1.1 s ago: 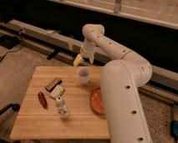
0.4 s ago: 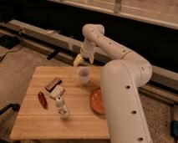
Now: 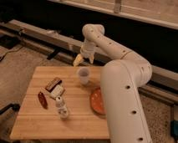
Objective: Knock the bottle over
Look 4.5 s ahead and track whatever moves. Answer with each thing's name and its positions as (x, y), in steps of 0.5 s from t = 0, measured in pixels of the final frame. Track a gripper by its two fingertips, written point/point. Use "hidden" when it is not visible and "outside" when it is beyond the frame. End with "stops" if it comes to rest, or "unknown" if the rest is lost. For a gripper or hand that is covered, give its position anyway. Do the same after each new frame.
small white bottle: (62, 108) (62, 108) (62, 108) (62, 108) (62, 108) (62, 108) (62, 108) (62, 108) (61, 109) (59, 110)
robot's right gripper: (90, 65)/(76, 69) (90, 65)/(76, 69) (90, 65)/(76, 69) (89, 65)/(75, 71) (89, 68)/(74, 75) (89, 73)/(74, 82) (89, 79)/(74, 90) (86, 85)/(71, 97) (82, 89)/(67, 102) (77, 93)/(62, 107)

